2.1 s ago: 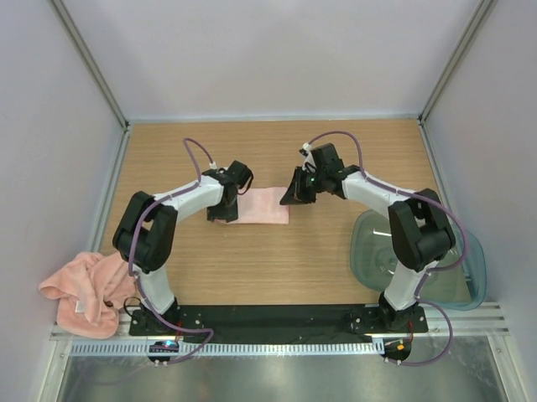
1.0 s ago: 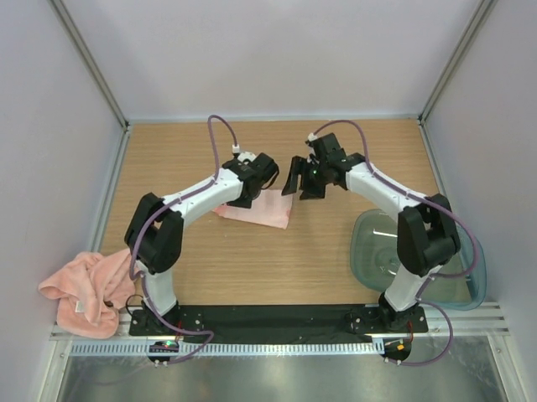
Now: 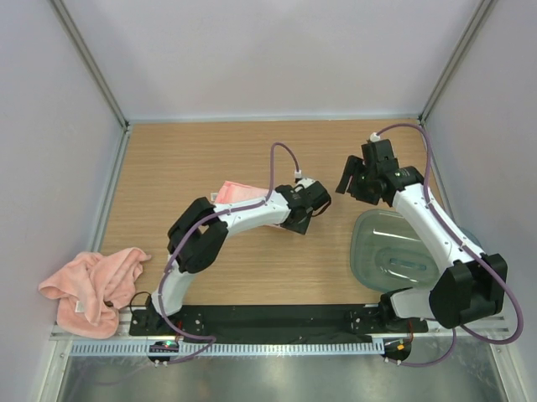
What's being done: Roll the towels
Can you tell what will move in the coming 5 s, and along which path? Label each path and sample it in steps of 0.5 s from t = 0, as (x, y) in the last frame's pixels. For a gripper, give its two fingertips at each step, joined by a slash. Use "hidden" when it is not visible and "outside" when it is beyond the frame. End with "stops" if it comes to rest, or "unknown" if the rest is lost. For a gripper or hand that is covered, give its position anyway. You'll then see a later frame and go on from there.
small pink patterned towel: (254, 205) (254, 204) (254, 203) (255, 205) (256, 206) (257, 208) (258, 209) (258, 211) (259, 212) (261, 215) (262, 216)
robot's left gripper: (280, 223)/(296, 228) (281, 221)/(292, 224) (284, 220)/(284, 220) (280, 225)/(280, 225) (283, 223)/(283, 223) (273, 224)/(287, 228) (284, 222)/(298, 229) (281, 225)/(290, 229) (279, 230)/(280, 231) (281, 234)/(282, 234) (281, 235)/(282, 235)
robot's right gripper: (338, 190)/(357, 197) (334, 192)/(352, 198) (307, 195)/(322, 203) (283, 206)/(296, 215) (282, 205)/(291, 212) (286, 207)/(287, 209) (286, 206)/(287, 208) (285, 207)/(287, 208) (287, 213)/(289, 214) (296, 205)/(303, 208) (310, 200)/(316, 203)

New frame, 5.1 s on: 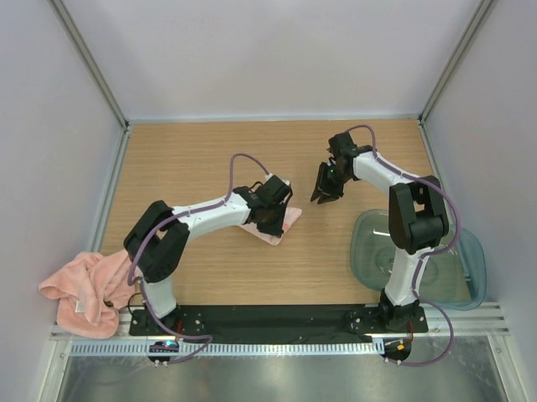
robot's left gripper: (280, 235)/(280, 235) (277, 235)/(278, 235) (272, 236)/(273, 236) (272, 236)/(273, 236) (271, 236)/(272, 236) (267, 235)/(269, 235) (258, 237)/(261, 236) (235, 245)/(238, 245) (265, 230)/(276, 237) (271, 229)/(285, 239) (260, 228)/(275, 238)
robot's right gripper: (312, 200)/(318, 203) (301, 198)/(306, 200) (289, 214)/(290, 215) (275, 222)/(276, 222) stops

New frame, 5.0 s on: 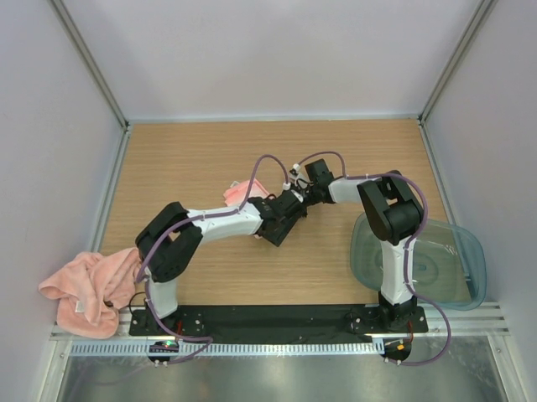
small pink patterned towel: (256, 209) (253, 208) (247, 210) (247, 210) (247, 210) (247, 209) (247, 208) (253, 212) (261, 221) (264, 233) (260, 239)
robot's left gripper: (260, 228)/(275, 238) (263, 230)/(274, 236) (266, 237)/(280, 243) (265, 227)/(279, 236) (265, 226)/(278, 236) (253, 222)/(267, 230) (257, 225)/(262, 228) (262, 227)/(265, 229) (268, 241)/(271, 242) (276, 246)/(278, 246) (268, 257)/(271, 256)
robot's right gripper: (275, 220)/(275, 220) (273, 216)/(274, 216) (268, 211)/(268, 211) (268, 211)/(268, 211) (268, 211)/(268, 211) (268, 211)/(268, 211) (268, 211)/(268, 211) (272, 202)/(279, 206) (302, 191)/(312, 196) (305, 200)/(315, 205) (304, 203)/(314, 208)

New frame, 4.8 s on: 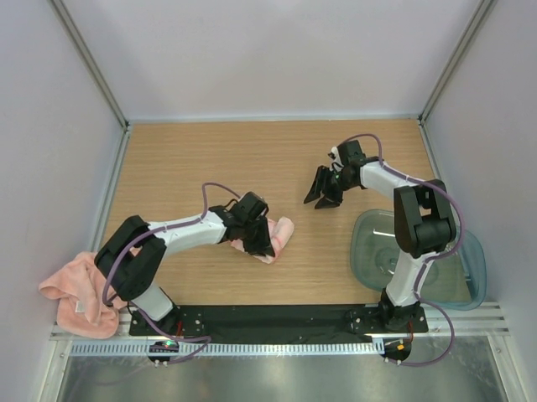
small pink patterned towel: (263, 238) (255, 240) stops
robot's left gripper: (271, 254)/(274, 254) (267, 256)/(269, 254) (263, 259)/(265, 257) (261, 258)/(262, 256) (255, 262)/(261, 254) (235, 257)/(248, 248) (249, 234)/(266, 237) (262, 240)/(277, 248) (267, 249)/(281, 257) (261, 250)/(276, 258) (257, 249)/(272, 256)
robot's right gripper: (305, 202)/(315, 207) (293, 211)/(304, 215) (273, 230)/(285, 232) (265, 235)/(275, 238) (265, 237)/(269, 238) stops

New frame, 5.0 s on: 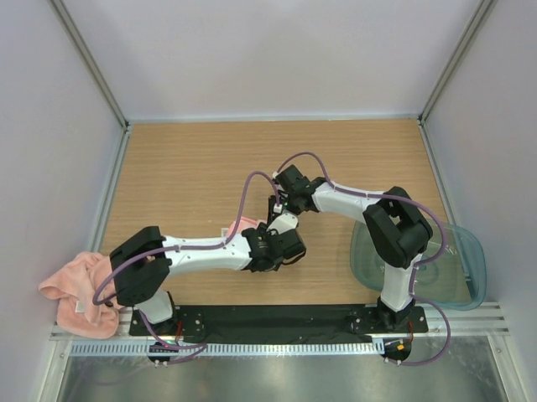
robot's left gripper: (257, 249)/(272, 256) (259, 256)/(272, 263) (263, 258)/(267, 259) (265, 261)/(268, 262) (262, 260)/(265, 260) (257, 262)/(259, 260) (256, 262)/(258, 260) (256, 261)/(258, 259) (245, 260)/(253, 255) (229, 254)/(242, 250) (250, 244)/(266, 248)
robot's right gripper: (266, 235)/(270, 236) (266, 236)/(270, 236) (262, 237)/(277, 238) (270, 198)/(287, 201) (280, 206)/(296, 211) (273, 222)/(288, 227) (258, 232)/(271, 236) (254, 240)/(260, 242) (255, 239)/(258, 239) (260, 238)/(264, 239) (261, 240)/(265, 240)

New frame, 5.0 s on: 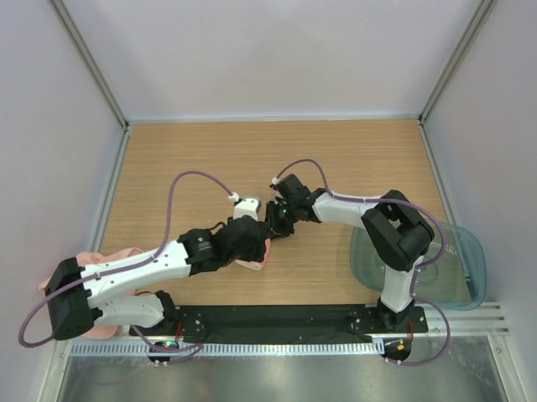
small pink patterned towel: (253, 245) (255, 246) (256, 245) (256, 245) (257, 245) (258, 243) (253, 239) (249, 238) (246, 238) (256, 235) (291, 227)
robot's left gripper: (248, 244)/(264, 247) (256, 250)/(271, 255) (257, 258)/(271, 263) (256, 258)/(265, 262) (258, 257)/(266, 259) (263, 254)/(269, 254) (256, 251)/(260, 248) (249, 251)/(251, 248) (247, 252)/(249, 248) (246, 252)/(247, 248) (240, 240)/(252, 227)
robot's right gripper: (261, 240)/(265, 240) (262, 241)/(265, 241) (262, 241)/(266, 242) (261, 241)/(270, 242) (260, 235)/(282, 237) (268, 219)/(290, 222) (266, 232)/(285, 236) (258, 233)/(275, 238) (247, 236)/(257, 238) (245, 237)/(246, 237) (267, 230)/(269, 230)

